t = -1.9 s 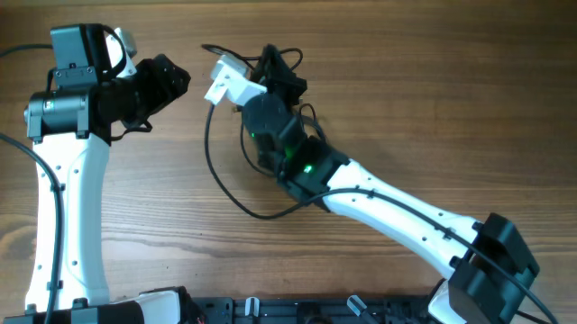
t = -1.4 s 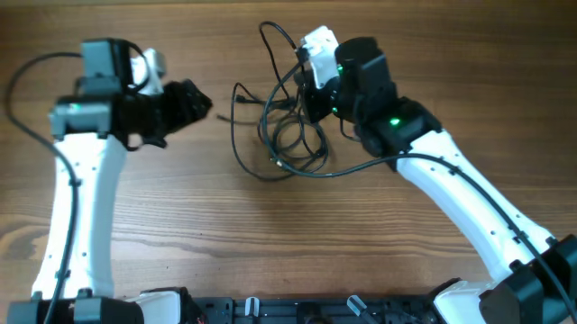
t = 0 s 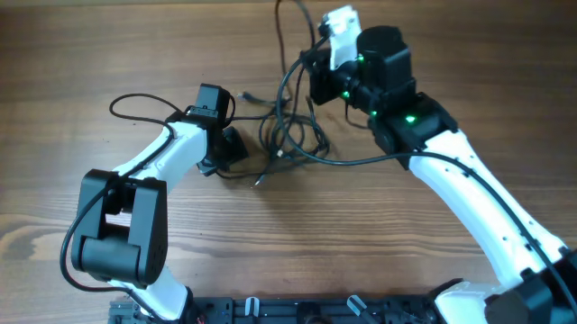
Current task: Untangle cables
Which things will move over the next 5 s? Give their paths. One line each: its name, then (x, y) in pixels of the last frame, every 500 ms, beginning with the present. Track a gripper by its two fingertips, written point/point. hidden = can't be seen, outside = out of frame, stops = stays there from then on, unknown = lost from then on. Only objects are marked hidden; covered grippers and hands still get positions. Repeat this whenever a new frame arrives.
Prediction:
black cable with small plugs: (288, 81) (302, 59) (352, 9) (397, 70) (452, 84) (508, 97) (552, 110) (549, 118) (546, 126) stops
black USB cable: (288, 135) (266, 115) stops
black cable with thick plugs: (270, 146) (260, 131) (261, 144) stops
robot's left gripper: (219, 164)/(240, 154) (219, 165)/(240, 155) (219, 165)/(240, 155) (207, 159)/(245, 143) (206, 136)/(249, 123) (207, 148)/(250, 134) (208, 149)/(250, 135) (209, 149)/(251, 135) (214, 150)/(257, 138) (218, 143)/(260, 131) (202, 117)/(227, 110)
robot's right gripper: (303, 55)/(304, 54) (318, 8)/(319, 8) outside outside (467, 9)/(468, 9) outside outside outside (573, 153)/(568, 199) outside (418, 78)/(451, 89)

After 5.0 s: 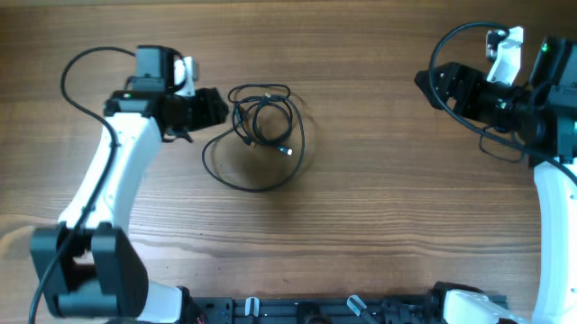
black USB cable: (268, 117) (270, 118) (272, 119) (271, 100) (267, 88) (267, 88) (265, 88) (265, 91) (266, 105) (280, 97) (298, 84)
black cable with thick plugs: (260, 144) (260, 144) (261, 143) (263, 118) (266, 106) (266, 106) (265, 106) (264, 108) (261, 112) (261, 110) (263, 106)
robot's left gripper: (202, 117)/(227, 110) (224, 118)/(242, 114) (256, 123)/(256, 123) (257, 89)/(257, 89) (250, 82)/(250, 82) (252, 83)/(252, 83) (250, 82)/(250, 82) (251, 87)/(251, 87) (252, 109)/(252, 109) (258, 105)/(258, 105) (232, 88)/(233, 88)
robot's right gripper: (418, 78)/(451, 89) (419, 88)/(456, 100) (418, 90)/(455, 102) (393, 93)/(427, 101) (325, 96)/(356, 93) (307, 65)/(335, 74) (288, 86)/(308, 78) (287, 61)/(304, 53) (287, 77)/(305, 67) (282, 103)/(302, 96) (325, 79)/(325, 79)

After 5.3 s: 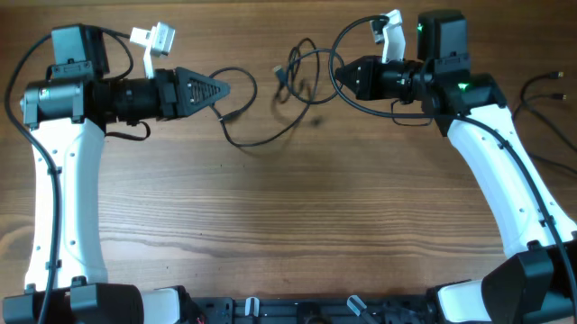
black USB cable: (308, 76) (307, 85) (305, 97) (311, 107) (313, 115) (307, 120) (299, 121) (290, 120) (288, 112) (311, 103) (352, 97)
black cable with thick plugs: (263, 104) (263, 104) (263, 104) (267, 108) (270, 113) (272, 118) (272, 120) (269, 121) (269, 120) (272, 117) (275, 108)
robot's left gripper: (220, 92)/(228, 89) (244, 94)/(253, 92) (270, 93)/(282, 93) (289, 97)/(296, 97) (295, 106)/(301, 106) (287, 111)/(295, 112) (280, 119)/(280, 119) (277, 111)/(277, 111) (285, 105)/(285, 105) (262, 116)/(263, 116) (243, 116)/(244, 116)
robot's right gripper: (337, 74)/(338, 74) (338, 86)/(338, 86) (337, 90)/(338, 90) (338, 93)/(338, 93) (340, 113)/(341, 113) (320, 127)/(320, 127) (310, 119)/(326, 123) (277, 116)/(297, 116) (283, 112)/(292, 112) (327, 72)/(328, 72) (426, 67)/(426, 67)

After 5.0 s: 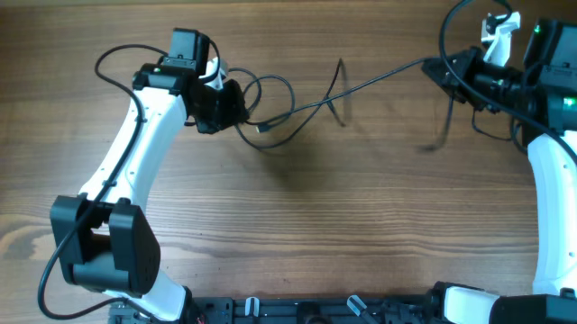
black USB cable: (352, 97) (297, 80) (243, 63) (224, 58) (247, 67) (279, 73) (295, 51) (326, 25) (432, 51) (548, 109) (553, 128)
robot's left gripper: (243, 116)/(244, 116) (194, 72)/(194, 72) (183, 14)/(184, 14) (188, 30)/(188, 30) (195, 33)/(196, 32) (181, 99)/(205, 60) (182, 104)/(212, 73) (182, 104)/(212, 73) (181, 104)/(213, 73) (181, 104)/(213, 74) (181, 108)/(213, 78)
robot's right gripper: (426, 67)/(426, 67) (427, 93)/(439, 102) (351, 87)/(367, 88) (268, 113)/(270, 90) (255, 107)/(255, 106) (252, 56)/(252, 56) (308, 59)/(308, 58) outside outside outside outside

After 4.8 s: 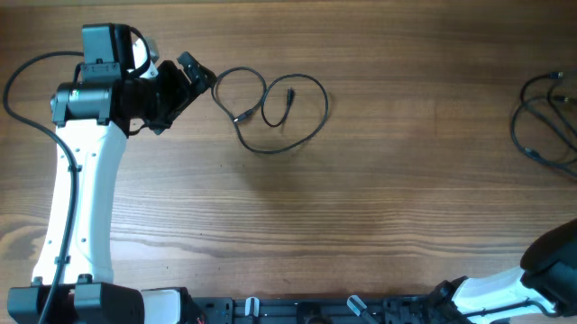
black USB cable: (553, 131) (553, 125) (552, 117) stops
black cable with thick plugs: (271, 112) (271, 112) (271, 112) (271, 112) (271, 112) (259, 112) (237, 112) (398, 75) (532, 123) (532, 130) (532, 146)
robot's left gripper: (181, 107)/(213, 77) (192, 107)/(230, 88) (187, 104)/(226, 86) (151, 113)/(186, 87) stops
robot's right gripper: outside (512, 38)/(522, 70) (341, 63)/(365, 73) (281, 140)/(301, 145) (271, 137)/(286, 152) (266, 148)/(276, 156) (279, 136)/(279, 136) (474, 16)/(475, 16) outside outside (564, 138)/(574, 185)

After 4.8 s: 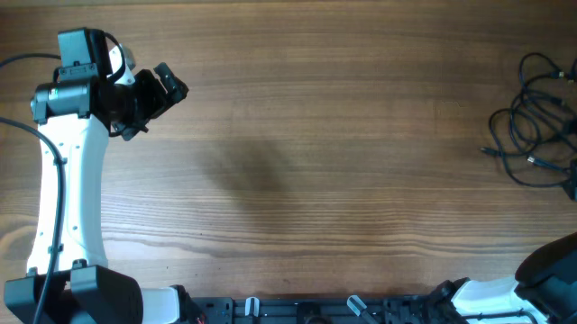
robot's left gripper: (150, 116)/(186, 89) (150, 116)/(186, 89) (150, 116)/(185, 89) (150, 116)/(185, 89) (149, 116)/(185, 89) (149, 116)/(185, 89) (149, 116)/(185, 89) (149, 116)/(185, 89) (133, 109)/(173, 83) (113, 133)/(161, 113) (127, 139)/(174, 132)
robot's right gripper: (564, 136)/(568, 185) (515, 89)/(542, 119) (430, 166)/(477, 159) (439, 169)/(491, 169) (438, 140)/(498, 126) (402, 172)/(453, 154) (397, 176)/(443, 161) stops

